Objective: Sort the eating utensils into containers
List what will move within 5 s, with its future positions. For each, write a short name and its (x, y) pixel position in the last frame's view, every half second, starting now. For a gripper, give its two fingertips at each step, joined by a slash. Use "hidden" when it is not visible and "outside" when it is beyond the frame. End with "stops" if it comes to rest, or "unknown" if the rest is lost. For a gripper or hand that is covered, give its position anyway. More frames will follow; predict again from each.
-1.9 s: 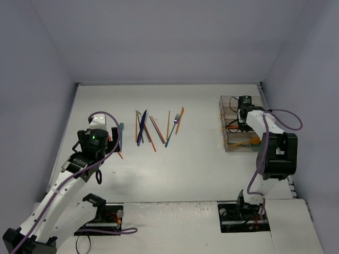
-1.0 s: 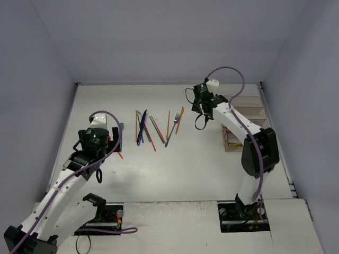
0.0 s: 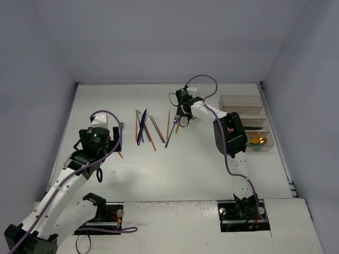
orange plastic knife: (180, 121) (179, 121) (175, 122) (175, 123) (175, 124) (181, 122) (240, 120) (242, 125) (243, 128) (244, 130) (244, 130)
robot's left gripper: (93, 143)/(114, 141) (93, 143)/(115, 141) (93, 143)/(115, 141) (94, 143)/(115, 142) (94, 143)/(116, 142) (95, 143)/(116, 142) (94, 143)/(116, 141) (94, 142)/(115, 141) (94, 142)/(115, 141) (94, 142)/(115, 141) (105, 143)/(125, 143)
robot's right gripper: (181, 114)/(187, 115) (179, 115)/(184, 116) (172, 118)/(178, 118) (175, 124)/(180, 123) (177, 128)/(178, 127) (185, 118)/(187, 118) (234, 114)/(236, 116) (237, 123)/(238, 125) (238, 125)/(239, 127) (242, 124)/(243, 128) (241, 107)/(246, 113)

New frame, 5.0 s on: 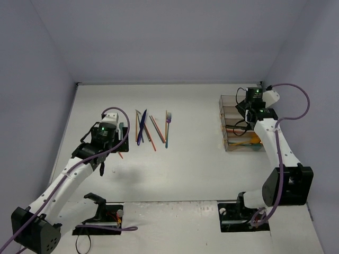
dark blue knife: (142, 128) (142, 128) (142, 128) (142, 128) (143, 126) (143, 118) (159, 111) (168, 108) (173, 107) (179, 109) (209, 110)
robot's left gripper: (105, 143)/(125, 143) (128, 133)/(143, 136) (139, 132)/(145, 133) (140, 131)/(145, 132) (142, 130)/(144, 130) (141, 124)/(143, 124) (158, 115)/(160, 114) (172, 108)/(175, 108) (175, 112)/(177, 111) (175, 115)/(180, 113) (138, 109)/(154, 105)
robot's right gripper: (241, 107)/(246, 113) (227, 118)/(234, 121) (223, 123)/(230, 125) (221, 124)/(229, 127) (221, 124)/(229, 127) (210, 124)/(218, 125) (177, 122)/(187, 121) (167, 121)/(176, 119) (171, 118)/(175, 118) (176, 120)/(178, 120) (198, 119)/(200, 120)

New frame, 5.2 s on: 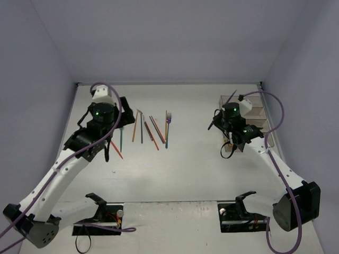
dark blue knife: (222, 110) (240, 119) (244, 126) stops
iridescent metal fork: (168, 130) (168, 130) (168, 130) (168, 130) (168, 130) (168, 130) (168, 130) (169, 130) (173, 130) (205, 105) (231, 106)
robot's left gripper: (114, 115)/(133, 111) (86, 138)/(109, 135) (88, 141)/(111, 139) stops
robot's right gripper: (214, 117)/(216, 119) (238, 124)/(239, 126) (239, 129)/(239, 130) (239, 126)/(239, 130) (229, 105)/(233, 110) (177, 115)/(183, 116) (166, 123)/(172, 123) (168, 125)/(172, 125) (173, 125)/(174, 125) (206, 98)/(207, 99) (250, 104)/(251, 105)

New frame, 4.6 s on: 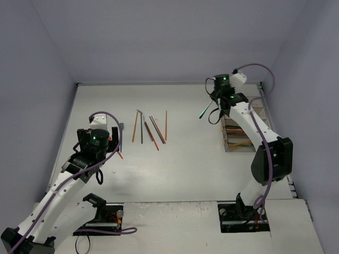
iridescent metal fork: (211, 102) (236, 107) (245, 111) (243, 116) (243, 119) stops
robot's left gripper: (90, 141)/(112, 139) (90, 141)/(112, 139) (90, 141)/(112, 140) (91, 141)/(113, 140) (91, 141)/(113, 140) (91, 141)/(113, 140) (83, 145)/(106, 142) (84, 148)/(106, 144) stops
robot's right gripper: (215, 95)/(217, 96) (253, 105)/(253, 106) (255, 111)/(255, 112) (250, 111)/(250, 113) (245, 110)/(246, 114) (194, 99)/(198, 100) (149, 118)/(153, 116) (143, 122)/(146, 121) (142, 124)/(146, 122) (143, 124)/(147, 122) (142, 126)/(145, 125)

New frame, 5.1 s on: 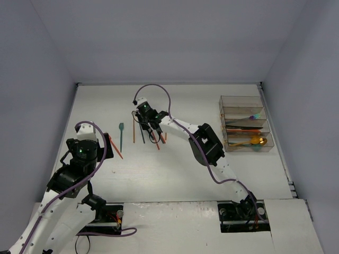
silver fork with dark green handle: (146, 124) (151, 111) (206, 100) (240, 107) (247, 111) (244, 111) (242, 116) (242, 117) (242, 117) hidden hidden
robot's left gripper: (85, 148)/(107, 145) (85, 148)/(107, 145) (85, 148)/(107, 145) (86, 148)/(108, 145) (86, 148)/(108, 145) (86, 148)/(108, 145) (86, 148)/(108, 145) (96, 149)/(117, 145) (107, 147)/(124, 139) (107, 146)/(119, 140) (113, 141)/(114, 141)
robot's right gripper: (143, 126)/(145, 125) (144, 121)/(146, 121) (201, 92)/(203, 93) (244, 106)/(245, 108) (248, 110)/(248, 112) (245, 110)/(245, 112) (242, 105)/(244, 115) (231, 86)/(242, 97) (215, 103)/(232, 109) (214, 118)/(233, 121) (212, 120)/(231, 122)

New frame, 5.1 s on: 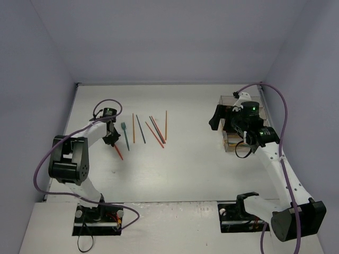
orange plastic fork: (115, 146) (146, 119) (162, 118) (166, 115) (171, 114) (177, 112) (227, 107) (245, 116) (247, 109) (242, 114) (242, 114)
robot's left gripper: (113, 142)/(114, 141) (145, 112)/(146, 111) (162, 112)/(163, 111) (166, 109)/(167, 109) (168, 109)/(170, 109) (146, 114)/(164, 112) (101, 127)/(123, 124) (93, 142)/(114, 140) (93, 140)/(114, 138) (97, 141)/(118, 140) (110, 139)/(129, 135)
robot's right gripper: (209, 122)/(229, 123) (181, 128)/(199, 122) (161, 129)/(175, 124) (162, 121)/(169, 118) (167, 118)/(168, 117) (174, 114)/(176, 114) (220, 110)/(221, 111) (240, 115)/(241, 116) (243, 108)/(243, 110) (241, 97)/(246, 114) (239, 85)/(254, 97)

